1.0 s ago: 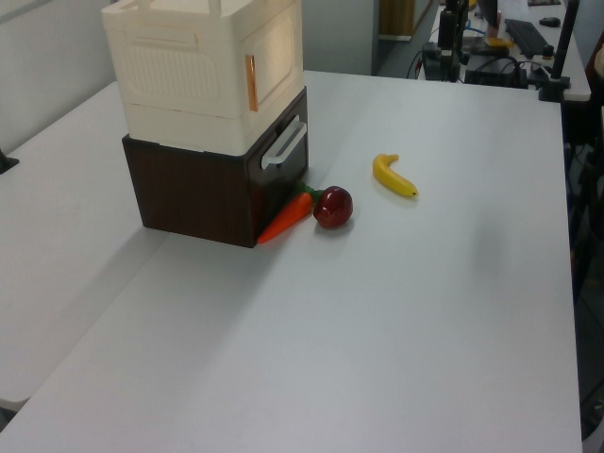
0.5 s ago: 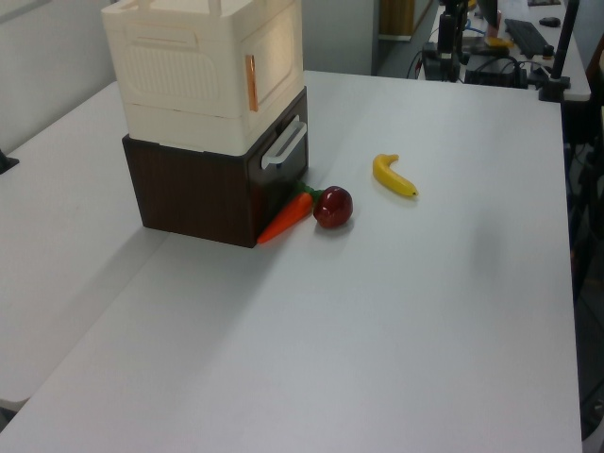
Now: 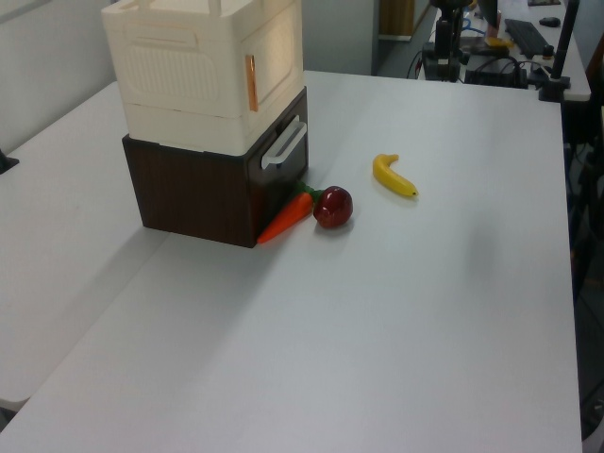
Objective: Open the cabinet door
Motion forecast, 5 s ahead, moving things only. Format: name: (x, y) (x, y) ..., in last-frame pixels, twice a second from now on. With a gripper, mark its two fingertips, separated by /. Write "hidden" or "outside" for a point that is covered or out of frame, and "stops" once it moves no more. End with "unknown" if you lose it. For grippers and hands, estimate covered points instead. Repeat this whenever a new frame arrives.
black robot gripper: (442, 76)/(452, 57) (390, 76)/(398, 56) (332, 75)/(347, 57) (292, 78)/(310, 59) (262, 92)/(277, 73) (252, 94)/(266, 77) (252, 95)/(264, 78) (251, 92)/(262, 78) (249, 85)/(256, 77) (249, 82)/(255, 77) (254, 83)/(259, 78)

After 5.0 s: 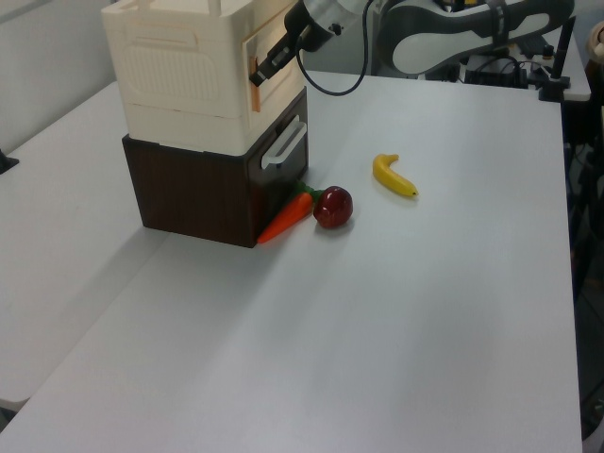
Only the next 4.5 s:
cream cabinet door with copper handle: (274, 59) (279, 60) (291, 61) (297, 61) (300, 60) (303, 60) (314, 58) (343, 51) (355, 44) (357, 39)
black robot gripper: (254, 83)/(260, 78) (267, 85)/(272, 79) (295, 95)/(303, 83) (320, 75)/(340, 58) (300, 44)/(325, 30) (269, 42)/(295, 31) (277, 62)/(302, 48) (305, 77)/(330, 59) (353, 91)/(372, 68) (384, 99)/(401, 77)

